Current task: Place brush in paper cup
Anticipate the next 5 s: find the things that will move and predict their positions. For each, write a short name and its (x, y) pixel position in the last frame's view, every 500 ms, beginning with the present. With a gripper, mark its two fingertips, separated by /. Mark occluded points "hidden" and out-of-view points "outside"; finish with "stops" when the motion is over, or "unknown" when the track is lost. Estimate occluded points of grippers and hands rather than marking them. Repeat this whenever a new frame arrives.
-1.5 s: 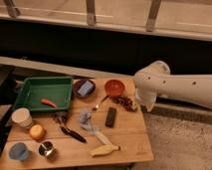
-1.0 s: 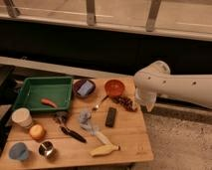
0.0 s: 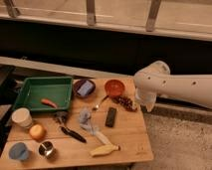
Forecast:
robot's right gripper: (135, 107)/(152, 109) (135, 107)/(152, 109) (133, 104)/(150, 105) (112, 99)/(128, 98) (93, 100)/(109, 97) (95, 101)/(111, 99) (83, 104)/(98, 101) (66, 110)/(81, 105) (63, 113)/(78, 107) (56, 117)/(70, 111) (55, 121)/(70, 115)

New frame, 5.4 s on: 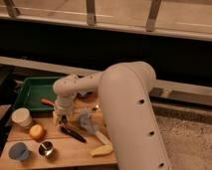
black-handled brush: (69, 128) (69, 128) (69, 128) (70, 128) (67, 127) (63, 125) (58, 122) (53, 117) (42, 110) (39, 109) (40, 111)
robot's right gripper: (56, 124)/(70, 118) (56, 127)/(70, 122) (59, 129)/(73, 124) (61, 132)/(73, 127) (67, 130)/(69, 129) (62, 126)/(64, 126) (54, 123)/(56, 122) (50, 119)/(52, 118) (40, 112)/(41, 111) (37, 111)/(38, 110) (39, 115)/(40, 114)

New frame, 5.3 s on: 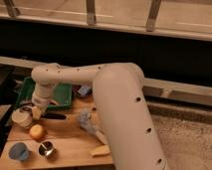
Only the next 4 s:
black-handled brush: (41, 113) (38, 110) (31, 110) (33, 113) (35, 116) (37, 117) (35, 117) (33, 117) (33, 117)
orange-red apple: (37, 132) (37, 132) (37, 132) (37, 132) (37, 132) (37, 132) (35, 134) (33, 136) (35, 134)
robot's right gripper: (40, 116)/(40, 115) (36, 114)/(37, 113) (30, 114)/(30, 112) (28, 117)/(29, 116) (32, 120)/(33, 118) (32, 123)/(38, 115) (28, 126)/(39, 110) (27, 125)/(38, 108) (27, 112)/(42, 92)

